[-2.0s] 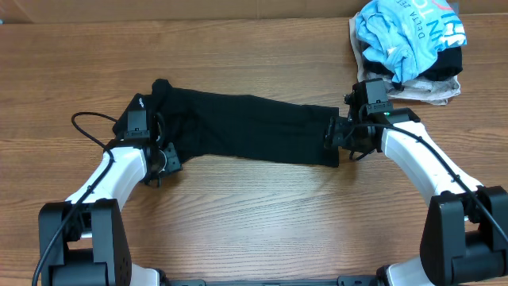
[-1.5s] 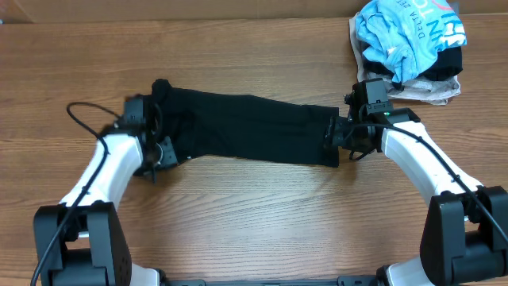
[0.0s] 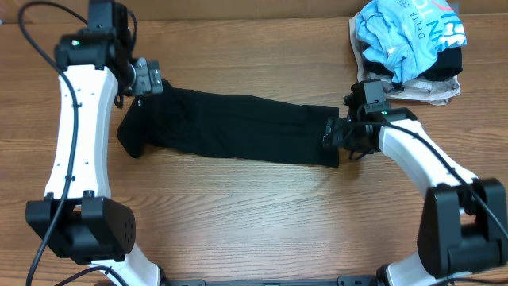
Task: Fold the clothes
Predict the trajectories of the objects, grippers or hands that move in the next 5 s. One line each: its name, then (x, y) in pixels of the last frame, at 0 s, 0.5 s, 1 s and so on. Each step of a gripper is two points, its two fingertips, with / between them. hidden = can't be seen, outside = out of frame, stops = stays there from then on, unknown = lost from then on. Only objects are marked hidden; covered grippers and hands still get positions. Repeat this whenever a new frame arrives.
black garment: (228, 127) (228, 127) (228, 127) (228, 127) (228, 127) (230, 128) (271, 137) (247, 135) stops
robot's left gripper: (108, 90)/(152, 83) (109, 79)/(154, 71) (114, 79)/(158, 71) (114, 79)/(158, 72) (113, 82)/(158, 75) (113, 82)/(158, 75) (110, 82)/(155, 75) (110, 83)/(155, 76) (113, 86)/(158, 80) (164, 108)/(196, 111) (177, 122)/(205, 126)
robot's right gripper: (324, 137)/(352, 142) (314, 136)/(341, 141) (310, 132)/(335, 136) (309, 131)/(333, 135) (310, 130)/(332, 134) (332, 140)/(333, 141) (376, 147)/(377, 147) (304, 130)/(305, 130) (275, 134)/(301, 131) (313, 113)/(346, 118) (313, 113)/(347, 117)

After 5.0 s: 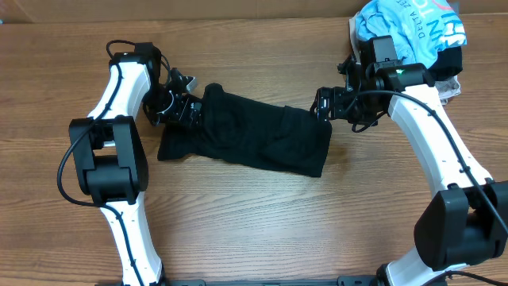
black garment: (245, 135) (245, 133) (246, 133) (256, 133) (279, 136) (286, 138) stops
robot's left gripper: (177, 122)/(205, 126) (189, 122)/(189, 122) (187, 113)/(187, 113) (221, 105)/(221, 105) (289, 117)/(290, 117) (279, 102)/(308, 125) (156, 20)/(204, 22) (154, 44)/(198, 44) stops
robot's right gripper: (313, 113)/(347, 117) (316, 114)/(344, 116) (316, 129)/(316, 129) (310, 146)/(310, 146) (311, 145)/(311, 146) (360, 91)/(370, 96) (294, 115)/(320, 115) (280, 133)/(298, 133) (320, 142)/(321, 142) (305, 153)/(340, 160) (300, 147)/(332, 156)

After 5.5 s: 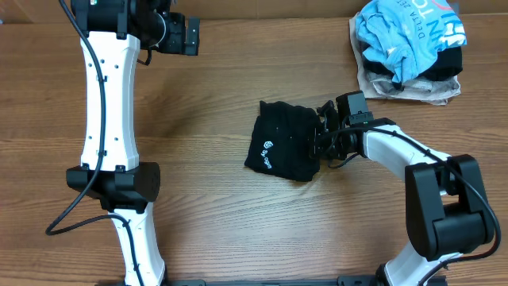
black garment: (284, 141) (303, 101) (344, 22) (399, 3) (402, 13) (407, 21) stops
robot's right gripper: (304, 150)/(305, 150) (309, 92)/(311, 93) (371, 8)/(372, 9) outside outside/(440, 26) (448, 21)/(478, 47) (409, 83)/(438, 108) (406, 92)/(435, 118) (396, 89)/(439, 101) (374, 138)/(418, 136) (357, 162)/(397, 157)

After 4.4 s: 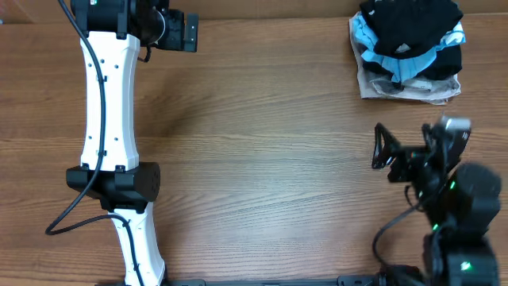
robot's left gripper: (154, 37)/(196, 38) (154, 37)/(197, 38) (154, 37)/(196, 38) (154, 37)/(196, 38) (154, 37)/(196, 38) (154, 37)/(196, 38) (157, 41)/(200, 42) (161, 101)/(206, 107) (155, 80)/(205, 90) (148, 126)/(195, 137) (141, 155)/(186, 163)
robot's right gripper: (377, 128)/(422, 128) (360, 159)/(400, 155) (355, 165)/(394, 160) (359, 164)/(400, 158) stops

